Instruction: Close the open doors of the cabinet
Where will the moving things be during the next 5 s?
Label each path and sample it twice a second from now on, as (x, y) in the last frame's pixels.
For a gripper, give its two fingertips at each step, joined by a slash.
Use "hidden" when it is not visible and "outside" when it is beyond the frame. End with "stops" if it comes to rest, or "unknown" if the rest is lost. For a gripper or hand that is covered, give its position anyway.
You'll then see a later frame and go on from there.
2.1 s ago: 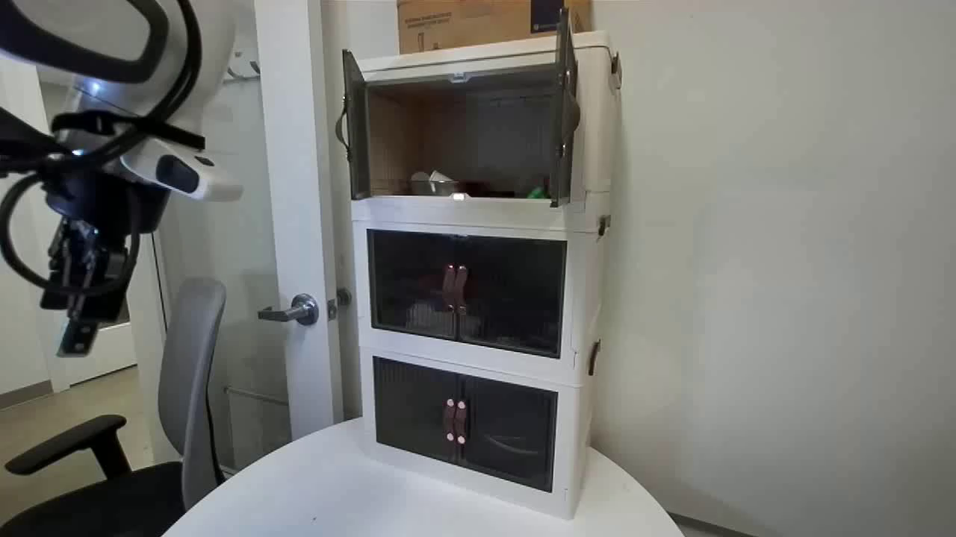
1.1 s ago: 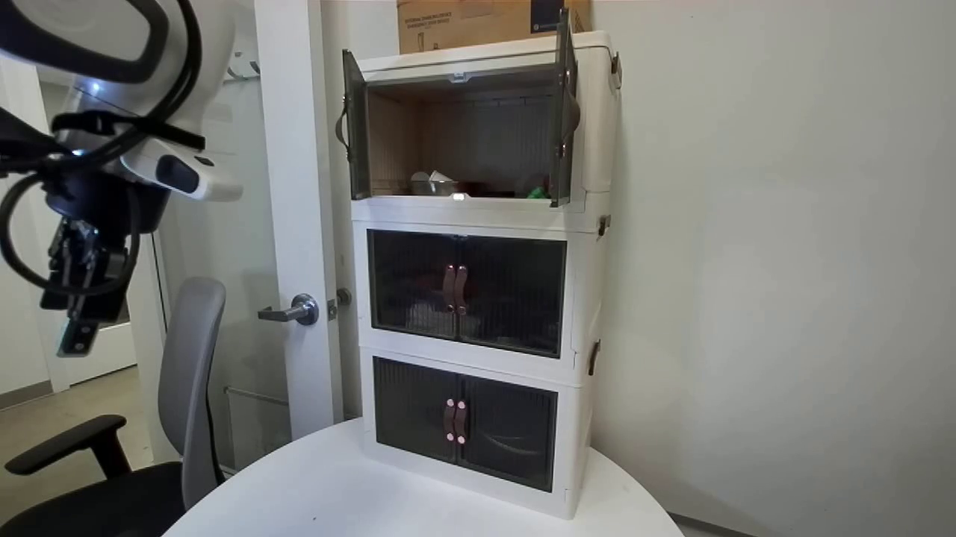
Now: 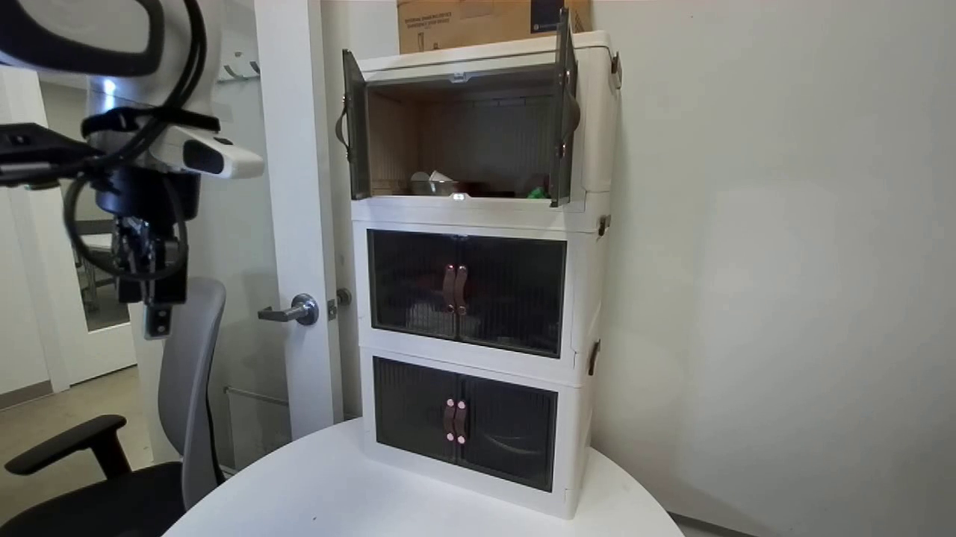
dark translucent cabinet door with brown handle: (356, 130) (356, 130) (356, 130) (373, 131) (389, 132) (400, 133) (405, 135) stops
gripper: (155, 340)/(132, 307) (285, 260)/(255, 240) (346, 179)/(316, 166) (383, 127)/(370, 125) (405, 114)/(404, 115) (424, 119)/(423, 119) (433, 124)/(432, 124) (429, 113)/(413, 115) (394, 93)/(393, 93) (393, 95)/(393, 95) (421, 96)/(398, 90)

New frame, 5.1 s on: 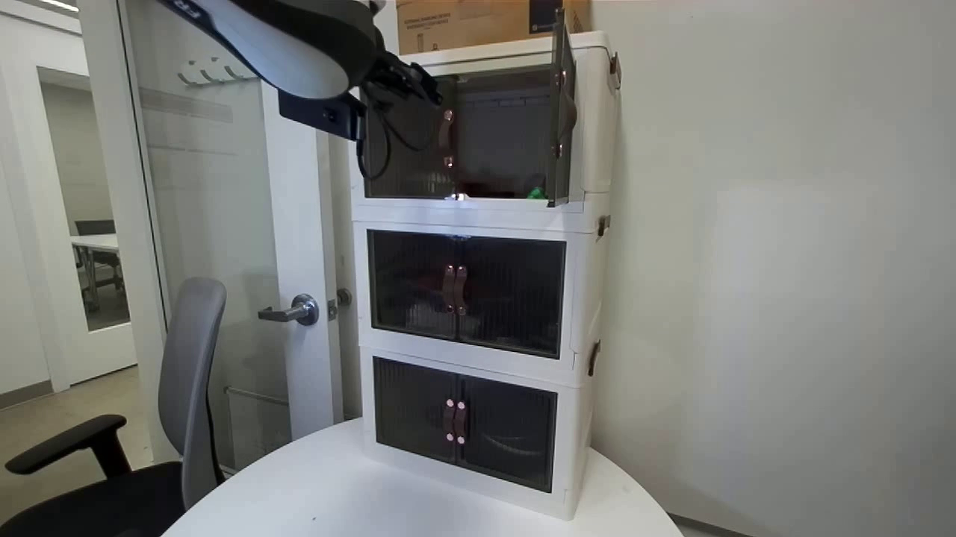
gripper: (437, 104)/(408, 97) (447, 160)/(402, 160) (356, 223)/(310, 211) (326, 252)/(288, 241) (382, 170)/(336, 191) outside outside outside outside (683, 2)/(663, 10) (573, 50)/(572, 50)

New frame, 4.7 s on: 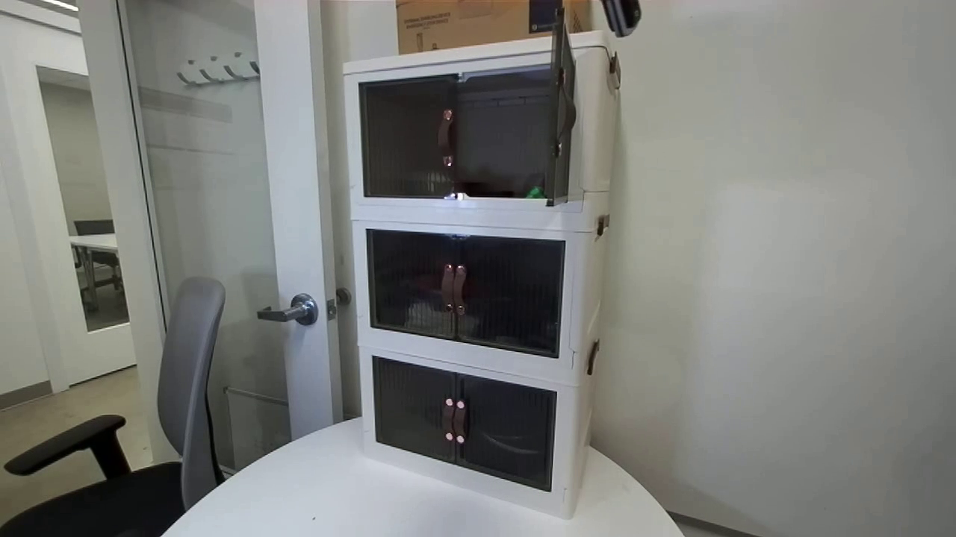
dark translucent cabinet door with brown handle: (562, 115) (536, 120) (513, 126) (508, 128) (511, 131) stops
gripper: (636, 30)/(633, 31) (546, 55)/(545, 55) (472, 65)/(472, 65) (501, 92)/(500, 92) (514, 120)/(513, 120) (495, 123)/(494, 123) (471, 137)/(470, 136) (471, 141)/(466, 140) (553, 147)/(512, 145) (534, 99)/(459, 107) (353, 54)/(274, 70)

